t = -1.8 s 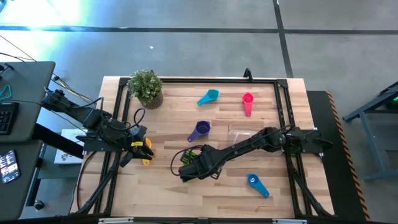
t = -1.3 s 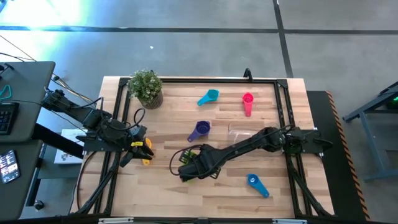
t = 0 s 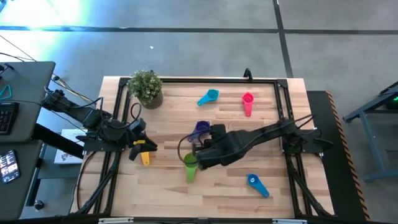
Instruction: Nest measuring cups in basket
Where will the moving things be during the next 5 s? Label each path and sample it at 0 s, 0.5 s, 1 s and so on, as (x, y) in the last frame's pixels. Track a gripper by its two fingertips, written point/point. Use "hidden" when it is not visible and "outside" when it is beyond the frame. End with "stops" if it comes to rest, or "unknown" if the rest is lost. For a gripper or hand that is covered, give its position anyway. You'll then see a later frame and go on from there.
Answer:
robot's left gripper: (157, 147)/(157, 149) (157, 145)/(158, 147) (158, 145)/(158, 147) (161, 130)/(162, 132) (168, 114)/(170, 116) (181, 109)/(183, 111) (190, 104)/(193, 105) (193, 107)/(196, 109) (192, 118)/(195, 120) (193, 123)/(196, 126) (196, 124)/(199, 126)
robot's right gripper: (208, 143)/(210, 143) (215, 135)/(217, 134) (224, 134)/(226, 132) (231, 130)/(232, 128) (236, 123)/(238, 121) (236, 111)/(238, 109) (236, 103)/(238, 102) stops

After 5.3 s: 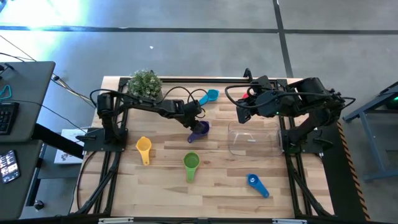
purple measuring cup: (200, 131) (198, 132) (197, 133) (197, 133) (196, 138) (193, 147) (190, 157) (189, 163) stops
robot's left gripper: (195, 126)/(198, 128) (197, 126)/(197, 127) (197, 130)/(197, 130) (197, 128)/(197, 128) (193, 134)/(193, 134) (188, 142)/(188, 142) (185, 152)/(186, 152) (183, 159)/(184, 159) stops
robot's right gripper: (236, 103)/(238, 101) (236, 102)/(238, 101) (237, 98)/(239, 96) (237, 90)/(240, 89) (238, 82)/(241, 81) (239, 81)/(241, 79) (239, 81)/(241, 79) (236, 85)/(239, 83) (235, 88)/(238, 86) stops

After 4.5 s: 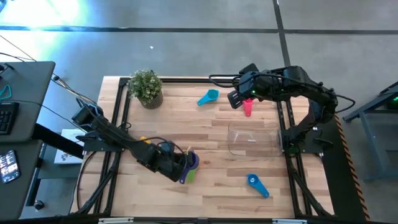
robot's left gripper: (184, 160)/(184, 160) (185, 159)/(185, 159) (185, 159)/(185, 159) (184, 160)/(184, 160) (184, 160)/(185, 160) (184, 164)/(188, 163) (183, 163)/(187, 163) (163, 153)/(167, 153) (139, 138)/(143, 138) (129, 128)/(132, 128) (133, 135)/(136, 135)
robot's right gripper: (235, 88)/(238, 86) (235, 88)/(238, 86) (235, 88)/(238, 86) (235, 88)/(238, 87) (235, 89)/(237, 88) (235, 89)/(237, 88) (235, 91)/(237, 89) (233, 97)/(235, 95) stops

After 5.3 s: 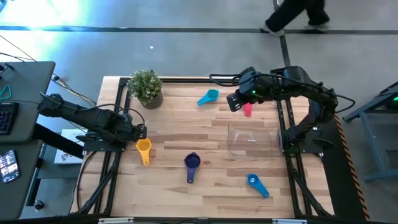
yellow measuring cup: (144, 149) (144, 149) (144, 149) (144, 149) (144, 149) (144, 149) (144, 149) (144, 149) (146, 149) (148, 150) (153, 149)
robot's left gripper: (134, 138)/(137, 138) (136, 134)/(140, 134) (140, 131)/(144, 131) (146, 129)/(149, 130) (142, 133)/(144, 136) (137, 134)/(140, 137) (136, 137)/(139, 140) (139, 137)/(142, 140) (138, 138)/(141, 141) (142, 140)/(142, 141) (147, 141)/(148, 141)

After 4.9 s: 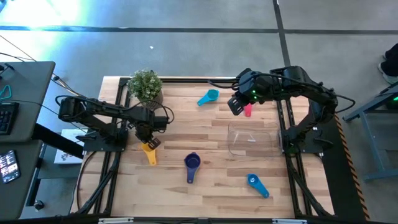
yellow measuring cup: (149, 150) (169, 147) (185, 152) (191, 158) (191, 162) stops
robot's left gripper: (144, 141)/(144, 142) (164, 138)/(164, 138) (183, 141)/(183, 141) (189, 148)/(189, 148) (188, 152)/(188, 152) (188, 153)/(189, 153) (189, 153)/(189, 153) (189, 152)/(189, 154) (188, 153)/(189, 154) (183, 162)/(183, 164) (174, 160)/(174, 162)
robot's right gripper: (233, 96)/(235, 95) (233, 96)/(235, 95) (233, 96)/(235, 95) (233, 95)/(236, 94) (233, 95)/(236, 94) (233, 95)/(236, 94) (233, 95)/(236, 94) (233, 95)/(236, 94) (233, 97)/(236, 96) (233, 108)/(235, 107) (227, 128)/(230, 127)

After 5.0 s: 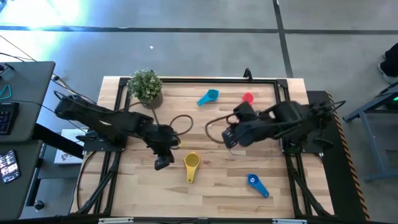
robot's left gripper: (174, 160)/(174, 162) (162, 150)/(162, 152) (157, 134)/(158, 136) (157, 111)/(158, 113) (152, 91)/(154, 93) (149, 84)/(150, 85) stops
robot's right gripper: (227, 128)/(230, 127) (213, 134)/(216, 133) (208, 109)/(211, 108) (213, 75)/(216, 74) (220, 62)/(223, 62) (215, 73)/(217, 73) (217, 87)/(219, 86) (219, 90)/(221, 90) (219, 90)/(222, 90) (216, 94)/(221, 94) (216, 95)/(220, 96)

